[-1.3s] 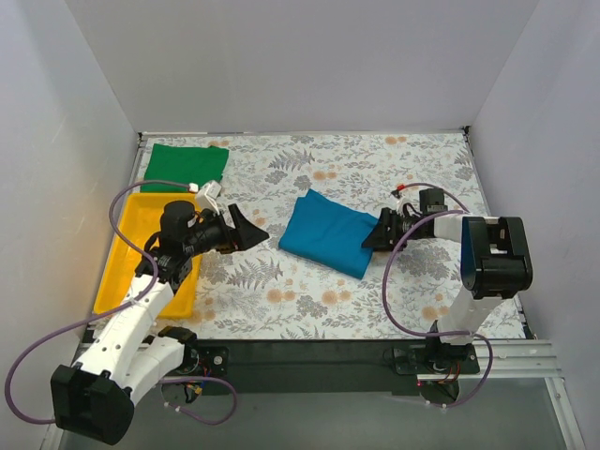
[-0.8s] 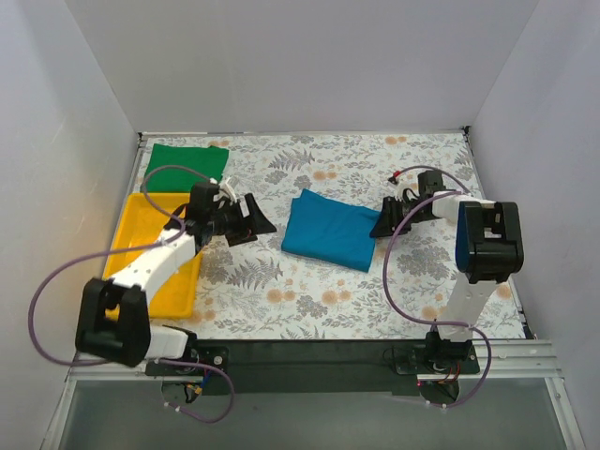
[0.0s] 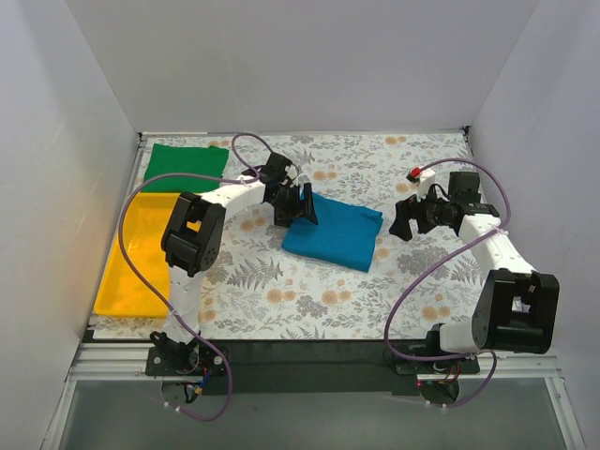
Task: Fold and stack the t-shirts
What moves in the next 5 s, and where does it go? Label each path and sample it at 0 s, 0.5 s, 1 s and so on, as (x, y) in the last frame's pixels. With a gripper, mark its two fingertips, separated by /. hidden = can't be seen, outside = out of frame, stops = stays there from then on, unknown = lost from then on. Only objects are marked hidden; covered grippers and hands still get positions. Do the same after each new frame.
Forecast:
blue folded t-shirt: (333, 233) (340, 233) (324, 226) (292, 209) (261, 185) (236, 166) (214, 149) (205, 149) (198, 150) (197, 149) (193, 150)
robot's left gripper: (297, 229)/(317, 225) (310, 235)/(314, 234) (296, 230)/(299, 230) (261, 200)/(264, 201) (232, 172)/(234, 172) (217, 142)/(219, 142) (204, 136)/(206, 136) (194, 139)/(196, 140) (184, 139)/(186, 139) (182, 135)/(185, 135) (173, 140)/(175, 140)

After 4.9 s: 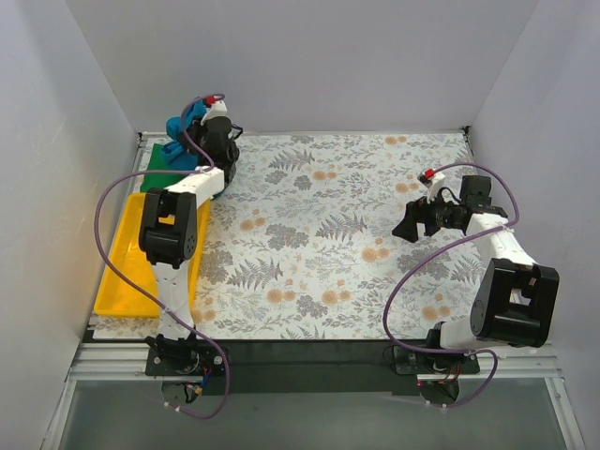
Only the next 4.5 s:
blue folded t-shirt: (194, 148) (190, 157) (188, 162) stops
robot's left gripper: (176, 137)/(179, 137) (161, 145)/(163, 145) (163, 154)/(165, 154) (157, 155)/(161, 155) (140, 141)/(165, 134) (180, 176)/(208, 165) (188, 210)/(215, 200) (185, 220)/(212, 211) stops
robot's right gripper: (393, 231)/(411, 219) (393, 232)/(411, 220) (394, 233)/(412, 223) (395, 233)/(412, 223) (396, 233)/(414, 223) (398, 231)/(416, 218) (414, 229)/(440, 209) (444, 216)/(481, 216) (451, 216)/(488, 222) (451, 215)/(489, 220)

